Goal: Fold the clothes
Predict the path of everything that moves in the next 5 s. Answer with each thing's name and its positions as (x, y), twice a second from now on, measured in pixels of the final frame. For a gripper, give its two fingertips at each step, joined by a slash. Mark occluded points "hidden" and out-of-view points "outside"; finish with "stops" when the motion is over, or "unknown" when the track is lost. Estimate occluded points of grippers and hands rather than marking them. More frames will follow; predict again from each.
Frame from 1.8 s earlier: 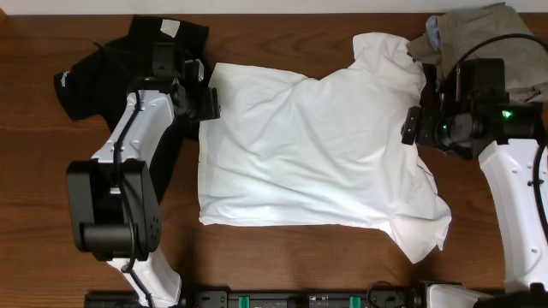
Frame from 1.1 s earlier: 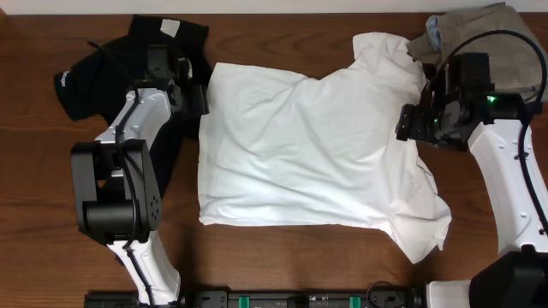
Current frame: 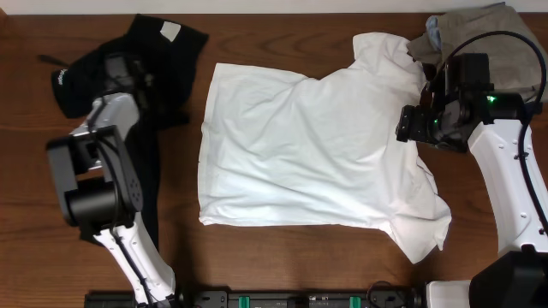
white t-shirt: (322, 149) (322, 149) (322, 149) (322, 149) (320, 148) (316, 147) (305, 145) (294, 143) (283, 140) stops
robot's left gripper: (141, 104)/(146, 102) (126, 109)/(131, 107) (161, 64)/(177, 61) (216, 106)/(232, 108) (219, 119)/(236, 120) (200, 113)/(217, 114) (160, 112)/(180, 111) (155, 111)/(180, 110) stops
robot's right gripper: (398, 130)/(435, 137) (398, 130)/(435, 137) (394, 129)/(431, 137) (393, 130)/(431, 137) (393, 130)/(432, 137) (393, 130)/(432, 137) (393, 130)/(432, 136) (395, 119)/(422, 125) (373, 128)/(390, 136) (360, 121)/(373, 126) (363, 123)/(363, 123)

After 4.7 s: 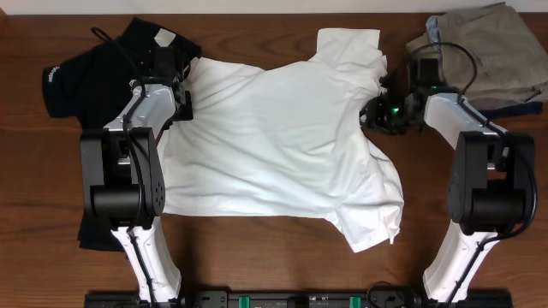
white t-shirt: (282, 140) (283, 140) (285, 140) (293, 137) stops
robot's left gripper: (155, 111)/(180, 110) (155, 111)/(180, 110) (155, 111)/(180, 110) (155, 111)/(180, 110) (156, 115)/(181, 114) (130, 119)/(174, 109) (139, 186)/(181, 164) (168, 208)/(202, 194) (166, 208)/(192, 196) (170, 217)/(186, 197) (178, 209)/(179, 208)
robot's right gripper: (356, 119)/(366, 123) (372, 123)/(372, 123) (402, 113)/(402, 113) (427, 89)/(433, 89) (408, 106)/(446, 112) (402, 98)/(443, 105) (393, 141)/(437, 152) (382, 177)/(417, 186) (367, 189)/(397, 196) (374, 184)/(398, 194) (382, 192)/(399, 200)

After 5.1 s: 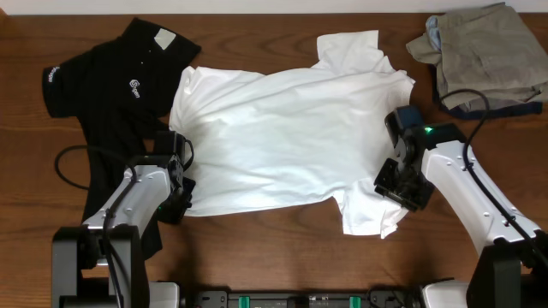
white t-shirt: (297, 138) (297, 138) (297, 139) (297, 139) (299, 136) (300, 132) (302, 125) stops
robot's left gripper: (178, 209)/(179, 208) (178, 209)/(179, 208) (178, 209)/(178, 208) (175, 216)/(175, 215) (166, 219)/(167, 218) (163, 203)/(163, 202) (160, 158)/(160, 157) (166, 145)/(166, 144) (171, 133)/(171, 133) (171, 127)/(172, 126) (154, 138)/(184, 114)
robot's right gripper: (386, 197)/(402, 206) (388, 223)/(400, 234) (385, 223)/(391, 228) (393, 221)/(393, 221) (419, 221)/(419, 221) (429, 200)/(429, 200) (426, 169)/(426, 169) (423, 142)/(423, 142) (415, 132)/(415, 132) (412, 124)/(412, 124) (404, 117)/(422, 128)

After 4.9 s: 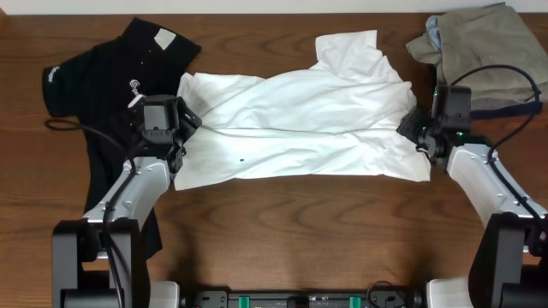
robot's left gripper: (156, 137)/(184, 111) (139, 97)/(181, 80) (151, 122)/(188, 112) (173, 146)/(195, 139) (174, 139)/(195, 133) (165, 145)/(185, 138) (173, 148)/(187, 144) (176, 147)/(189, 143) (176, 146)/(189, 142) (176, 146)/(189, 142) (182, 143)/(183, 143)
robot's right gripper: (403, 118)/(420, 129) (407, 94)/(433, 102) (394, 102)/(420, 107) (387, 107)/(411, 111) stops

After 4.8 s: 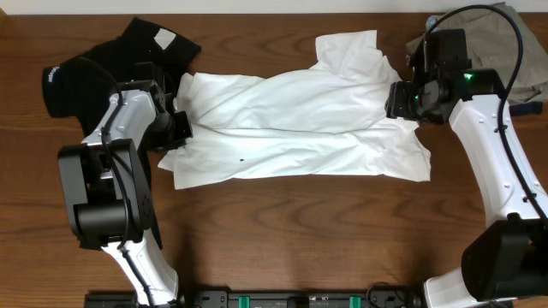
robot's left gripper: (181, 144)/(183, 143) (177, 142)/(186, 139) (176, 137)/(185, 135) (177, 135)/(181, 134) (176, 135)/(181, 134) (177, 136)/(182, 135) (180, 138)/(180, 137) (169, 125)/(170, 125) (165, 128)/(166, 127) stops
robot's right gripper: (387, 105)/(411, 109) (387, 105)/(411, 109) (387, 105)/(411, 109) (387, 106)/(411, 109) (387, 106)/(411, 109) (387, 106)/(411, 109) (387, 106)/(411, 109) (389, 113)/(410, 116) (395, 127)/(417, 131) (371, 136)/(390, 140) (361, 149)/(378, 155)

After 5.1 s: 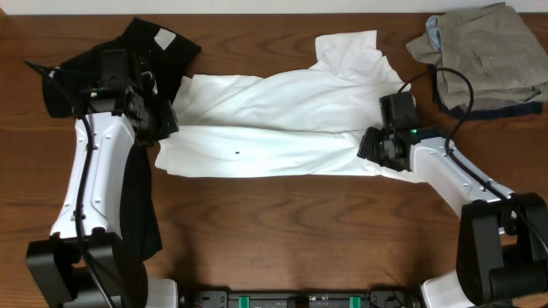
robot's left gripper: (165, 127)/(166, 127) (165, 127)/(165, 127) (165, 127)/(165, 127) (163, 113)/(164, 113) (181, 120)/(185, 118) (181, 126)/(192, 123) (180, 129)/(191, 126) (189, 128)/(193, 127) (192, 129)/(192, 129) (188, 111)/(189, 111) (179, 100)/(179, 100)
robot's right gripper: (362, 147)/(378, 153) (365, 141)/(376, 146) (371, 145)/(371, 145) (395, 127)/(395, 127) (395, 123)/(395, 123) (395, 124)/(395, 124) (395, 124)/(395, 124) (395, 124)/(395, 124) (395, 124)/(395, 124) (398, 124)/(398, 124) (413, 113)/(413, 113)

